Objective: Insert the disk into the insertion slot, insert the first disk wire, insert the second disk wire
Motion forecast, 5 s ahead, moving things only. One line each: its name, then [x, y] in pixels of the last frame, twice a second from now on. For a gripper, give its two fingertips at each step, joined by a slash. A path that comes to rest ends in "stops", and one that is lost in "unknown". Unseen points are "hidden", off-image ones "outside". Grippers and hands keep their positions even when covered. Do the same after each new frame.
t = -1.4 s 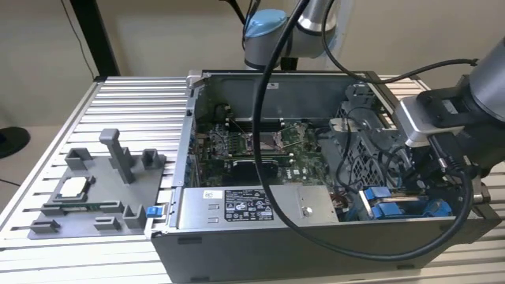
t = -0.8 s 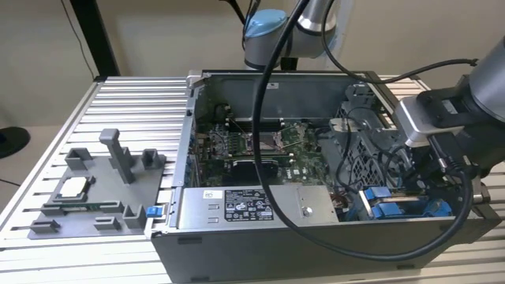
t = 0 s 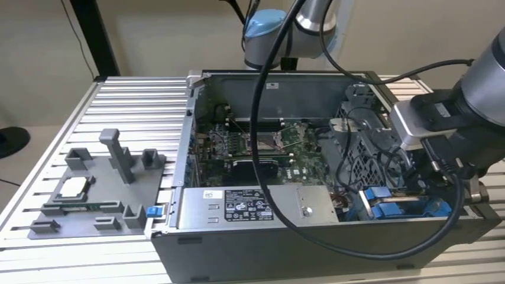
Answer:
gripper: [412, 179]/[412, 179] [412, 180]/[412, 180] [411, 181]/[411, 181] [411, 182]/[411, 182] [411, 183]/[411, 183] [410, 182]/[410, 182] [409, 182]/[409, 182] [408, 183]/[408, 183] [407, 183]/[407, 183] [407, 184]/[407, 184] [398, 157]/[423, 209]

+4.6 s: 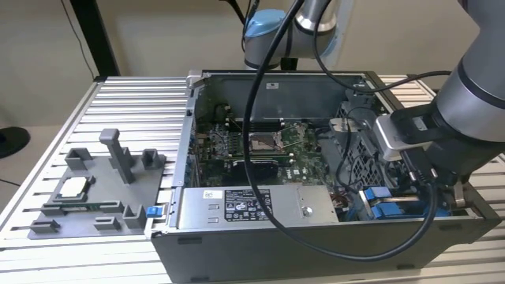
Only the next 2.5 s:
gripper: [407, 184]/[407, 184] [398, 156]/[424, 208] [403, 149]/[430, 201] [407, 141]/[436, 195] stops

